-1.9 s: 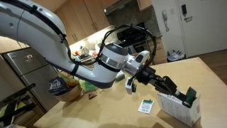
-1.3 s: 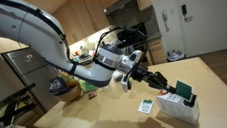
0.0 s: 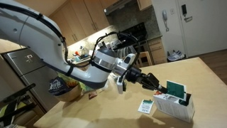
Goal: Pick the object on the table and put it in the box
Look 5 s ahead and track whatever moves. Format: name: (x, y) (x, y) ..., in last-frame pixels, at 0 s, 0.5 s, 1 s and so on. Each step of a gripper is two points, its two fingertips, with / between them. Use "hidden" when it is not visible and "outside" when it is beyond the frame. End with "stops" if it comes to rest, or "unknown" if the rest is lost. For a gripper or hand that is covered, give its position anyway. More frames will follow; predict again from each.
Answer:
green tea packet: (176, 90) (175, 91) (175, 92) (177, 92) (182, 92) (183, 92) (183, 92) (184, 92) (188, 91) (190, 94) (190, 99)
white Tazo tea box: (175, 105) (175, 105) (175, 105) (177, 105) (182, 106) (183, 107) (183, 107) (184, 107) (185, 107) (185, 107) (188, 108)
gripper: (166, 92)/(166, 92) (165, 94)/(165, 94) (165, 96)/(165, 96) (166, 95)/(165, 95) (171, 97)/(171, 97) (172, 98)/(172, 98) (172, 98)/(172, 98) (173, 97)/(172, 97) (177, 96)/(177, 96) (180, 98)/(180, 98) (179, 105)/(179, 105)

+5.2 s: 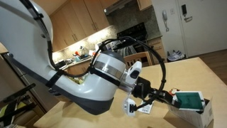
green tea packet: (190, 101) (193, 103) (206, 109) (200, 97) (195, 89) (189, 82) (190, 84) (194, 91) (195, 92) (183, 88) (175, 86)
white Tazo tea box: (191, 109) (193, 110) (201, 113) (202, 113) (202, 113) (201, 112) (201, 112) (202, 113) (200, 112) (190, 107) (182, 103)
gripper: (178, 106)/(178, 106) (180, 107)/(180, 107) (189, 112)/(189, 112) (187, 104)/(187, 104) (172, 87)/(172, 87) (181, 87)/(181, 87) (181, 88)/(181, 88) (183, 100)/(183, 100) (185, 98)/(184, 98) (173, 93)/(173, 93) (167, 92)/(167, 92)

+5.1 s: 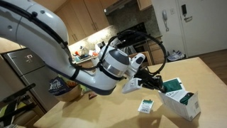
green tea packet: (173, 86) (164, 85) (164, 85) (164, 85) (163, 84) (161, 80) (160, 78) (159, 77) (156, 77) (154, 85) (152, 94)
white Tazo tea box: (180, 102) (171, 99) (171, 99) (171, 99) (169, 98) stops
gripper: (165, 91)/(165, 91) (157, 89)/(157, 89) (157, 89)/(157, 89) (157, 89)/(157, 89) (157, 89)/(157, 89) (155, 85)/(155, 85) (156, 81)/(156, 81) (155, 82)/(155, 82) (155, 79)/(155, 79) (151, 89)/(150, 89) (150, 97)/(149, 97)

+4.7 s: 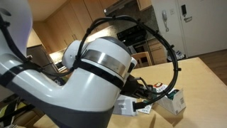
green tea packet: (153, 93) (152, 94) (152, 110) (151, 114) (150, 105) (155, 92) (160, 83) (161, 86) (165, 90) (171, 87) (172, 85)
gripper: (150, 98)/(150, 98) (150, 99)/(149, 99) (149, 116)/(149, 116) (148, 122)/(148, 122) (146, 111)/(146, 111) (148, 96)/(147, 96) (157, 88)/(157, 88) (157, 89)/(157, 89) (160, 98)/(160, 98) (167, 90)/(167, 90) (169, 90)/(169, 90)

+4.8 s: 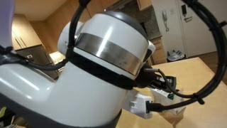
green tea packet: (172, 84) (172, 87) (172, 90) (173, 93) (172, 93) (172, 92) (172, 91) (171, 87) hidden hidden hidden
gripper: (169, 90)/(168, 90) (168, 92)/(168, 92) (167, 99)/(167, 99) (168, 100)/(168, 100) (170, 94)/(169, 94) (169, 97)/(169, 97) (165, 99)/(165, 99) (165, 95)/(165, 95) (163, 86)/(163, 86) (168, 93)/(167, 93) (165, 89)/(165, 89)

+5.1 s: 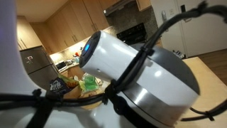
green tea packet: hidden (146, 69) (148, 76) (149, 84) (154, 90) (161, 87) (164, 86) (169, 86) (174, 86) stops
gripper: (163, 87)/(162, 87) (145, 74)/(145, 74) (147, 87)/(147, 87) (148, 88)/(148, 88) (151, 97)/(151, 97) (159, 91)/(159, 91) (161, 92)/(160, 92) (166, 92)/(165, 92) (171, 91)/(171, 91) (173, 91)/(173, 91) (173, 91)/(173, 91)

